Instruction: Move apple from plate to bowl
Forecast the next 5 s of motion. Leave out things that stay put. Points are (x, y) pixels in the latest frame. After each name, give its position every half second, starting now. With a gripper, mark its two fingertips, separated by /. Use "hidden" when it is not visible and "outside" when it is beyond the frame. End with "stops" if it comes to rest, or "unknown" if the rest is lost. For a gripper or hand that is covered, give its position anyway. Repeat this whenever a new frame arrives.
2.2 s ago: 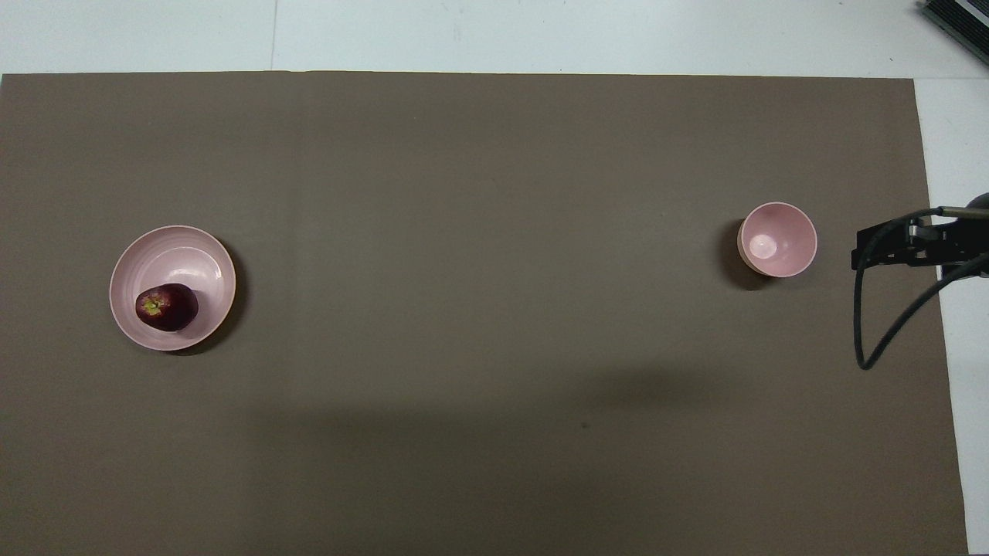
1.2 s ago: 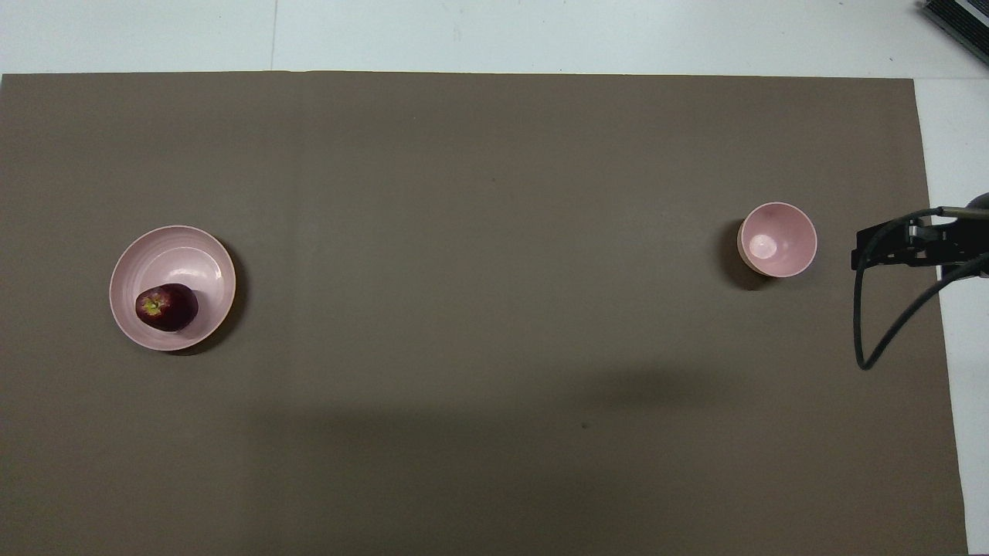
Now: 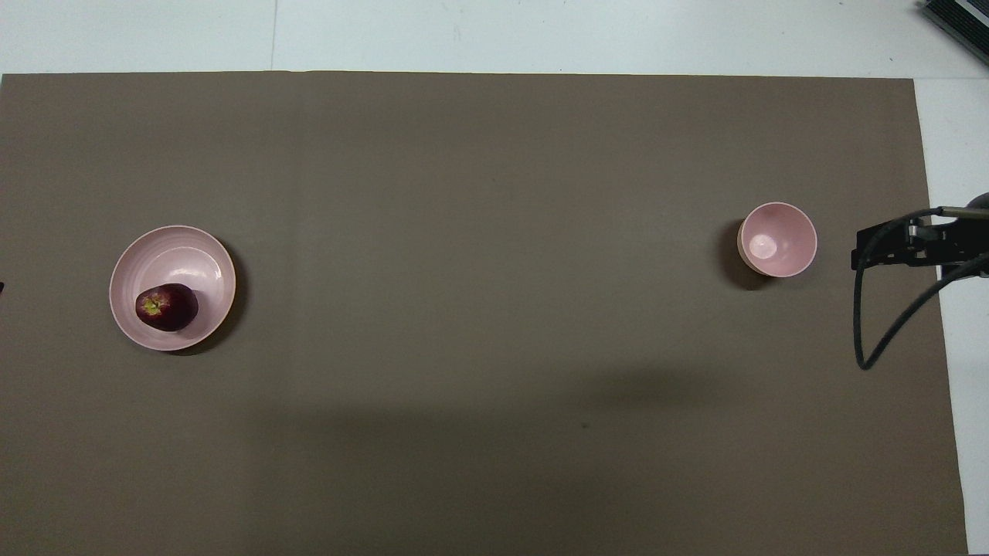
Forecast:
dark red apple: (167, 307) (167, 307) (167, 307) (167, 307) (167, 307) (167, 307) (167, 307) (167, 307) (167, 307) (171, 296) (196, 269)
robot's left gripper: outside outside outside (9, 292)/outside (47, 292)/outside (88, 304)/(21, 294) (127, 313)/(65, 304) (159, 306)/(101, 300) (183, 302)/(129, 296) (180, 300)/(139, 294) (202, 269)/(160, 258)
robot's right gripper: (947, 270)/(862, 260) (947, 270)/(862, 260) (947, 270)/(862, 260) (947, 270)/(862, 260) (952, 271)/(867, 260) (964, 273)/(879, 260) (896, 289)/(823, 260) (781, 301)/(729, 252) (682, 304)/(647, 243) (616, 319)/(589, 256) (539, 311)/(529, 244)

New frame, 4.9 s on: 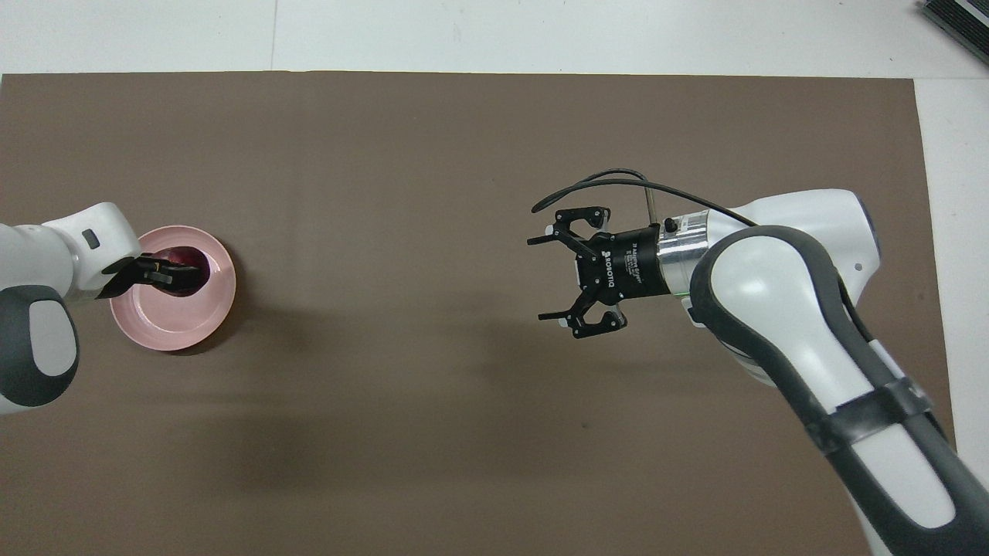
dark red apple: (181, 270) (307, 263) (393, 277) (461, 293) (476, 282) (479, 274) (479, 272) (491, 260) (575, 261) (676, 266) (770, 260)
robot's left gripper: (193, 271)/(150, 260) (319, 255)/(282, 255) (427, 273)/(392, 279) (470, 280)/(437, 289) (486, 269)/(452, 279) (489, 260)/(455, 272) (489, 258)/(455, 270) (499, 262)/(449, 274) (412, 251)/(359, 256) (300, 247)/(239, 240) (195, 237)/(120, 219)
robot's right gripper: (547, 312)/(536, 244) (520, 313)/(512, 245) (515, 313)/(509, 245) (492, 314)/(490, 248) (481, 310)/(484, 244) (471, 301)/(474, 246) (471, 298)/(474, 244) (481, 285)/(484, 232) (550, 278)/(547, 227) (702, 288)/(686, 240) (797, 272)/(766, 233)

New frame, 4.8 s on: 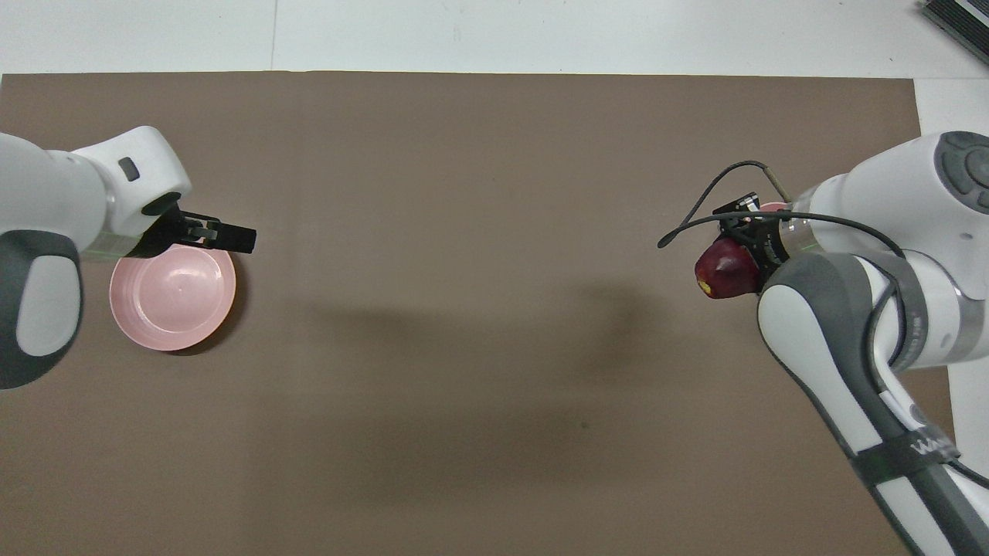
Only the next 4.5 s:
dark red apple: (728, 269) (819, 248) (801, 246) (786, 242) (777, 243) stops
robot's left gripper: (248, 238)/(181, 225) (127, 257)/(39, 235) (88, 283)/outside (42, 285)/outside (21, 288)/outside (10, 289)/outside stops
robot's right gripper: (744, 284)/(720, 241) (838, 256)/(806, 222) (806, 264)/(776, 234) (803, 245)/(775, 216) (808, 246)/(770, 207) (836, 238)/(782, 213) (866, 237)/(800, 227) (930, 278)/(850, 266) (942, 280)/(860, 268) (943, 280)/(862, 268)

